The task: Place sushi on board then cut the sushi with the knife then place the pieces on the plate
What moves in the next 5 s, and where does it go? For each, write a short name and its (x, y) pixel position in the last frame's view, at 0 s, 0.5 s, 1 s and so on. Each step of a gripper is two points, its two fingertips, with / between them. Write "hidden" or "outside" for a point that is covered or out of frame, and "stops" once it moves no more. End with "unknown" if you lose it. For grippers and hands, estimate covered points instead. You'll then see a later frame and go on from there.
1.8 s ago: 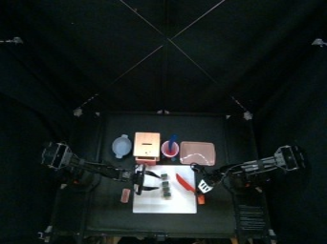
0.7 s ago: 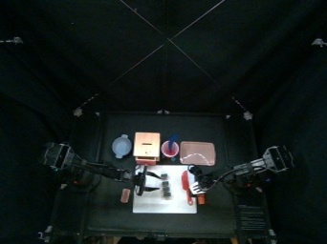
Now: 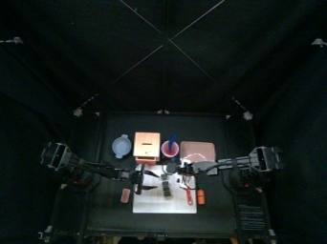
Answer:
dark green sushi piece: (165, 177) (165, 177) (165, 177) (165, 177) hidden hidden hidden hidden (186, 152) stops
left gripper: (159, 177)/(158, 187) (151, 173)/(150, 169) (148, 172)/(146, 162) (148, 172)/(146, 162) (147, 172)/(146, 162) (147, 172)/(146, 162) (147, 172)/(146, 163) (148, 173)/(147, 163) (148, 174)/(147, 164) (150, 173)/(149, 164) (150, 172)/(148, 162)
right gripper: (178, 174)/(178, 182) (169, 173)/(170, 181) (165, 174)/(165, 180) (165, 174)/(165, 180) (175, 169)/(175, 174) (186, 157)/(185, 162) (188, 150)/(186, 155) (186, 150)/(185, 155) (187, 148)/(186, 156) (179, 165)/(178, 174) (171, 176)/(171, 184)

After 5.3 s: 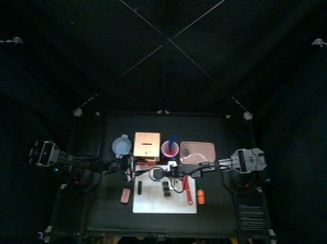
dark green sushi piece: (166, 184) (166, 184) (166, 184) (166, 184) (167, 183) hidden hidden hidden hidden hidden (194, 152)
right gripper: (166, 179)/(167, 187) (165, 181)/(166, 187) (165, 181)/(166, 187) (166, 181)/(167, 186) (171, 177)/(171, 182) (192, 160)/(191, 165) (195, 151)/(194, 156) (194, 150)/(193, 155) stops

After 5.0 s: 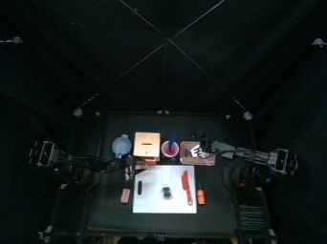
dark green sushi piece: (166, 190) (166, 190) (166, 190) (166, 190) hidden hidden hidden hidden hidden hidden (200, 150)
right gripper: (196, 148)/(195, 156) (174, 175)/(174, 183) (166, 181)/(167, 190) (165, 186)/(166, 193) (174, 179)/(175, 185) (185, 169)/(185, 174) (195, 158)/(194, 164) (201, 149)/(200, 155) (201, 147)/(199, 154) (198, 153)/(196, 161) (184, 172)/(184, 180)

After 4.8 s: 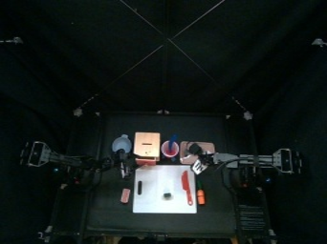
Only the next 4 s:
right gripper: (195, 163)/(193, 170) (169, 185)/(170, 193) (166, 192)/(168, 200) (167, 193)/(168, 198) (180, 177)/(181, 182) (201, 159)/(200, 164) (209, 148)/(207, 153) stops

